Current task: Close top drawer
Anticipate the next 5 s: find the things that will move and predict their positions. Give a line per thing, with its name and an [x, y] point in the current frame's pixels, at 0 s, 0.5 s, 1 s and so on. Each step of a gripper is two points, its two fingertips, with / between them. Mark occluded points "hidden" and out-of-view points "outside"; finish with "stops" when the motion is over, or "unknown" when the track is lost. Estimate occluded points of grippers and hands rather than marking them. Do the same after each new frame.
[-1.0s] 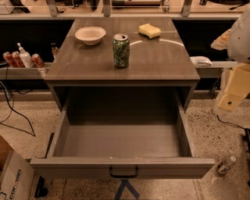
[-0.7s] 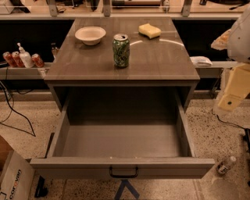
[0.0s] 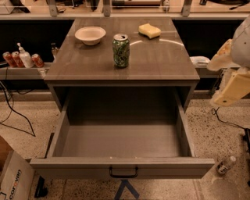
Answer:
grey top drawer: [123, 132] [123, 132] [123, 132] [123, 132] [123, 132] [123, 132] [123, 130] [123, 126] [123, 119] [123, 118] [123, 116]
robot gripper with yellow fingers: [208, 68]/[212, 103] [204, 98]/[207, 111] [198, 126]/[201, 133] [193, 147]/[196, 155] [191, 159]/[193, 164] [187, 166]/[188, 172] [183, 170]/[184, 176] [180, 170]/[182, 176] [180, 164]/[182, 170] [174, 156]/[176, 161] [169, 147]/[171, 152]

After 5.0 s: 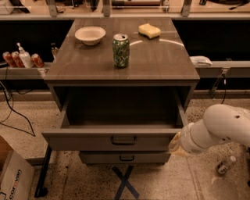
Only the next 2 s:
grey top drawer: [123, 116] [123, 111] [123, 107] [123, 104] [123, 100]
robot gripper with yellow fingers: [169, 147]/[171, 152] [168, 144]/[170, 149] [164, 132]/[165, 137] [163, 122]/[163, 133] [162, 112]/[160, 129]

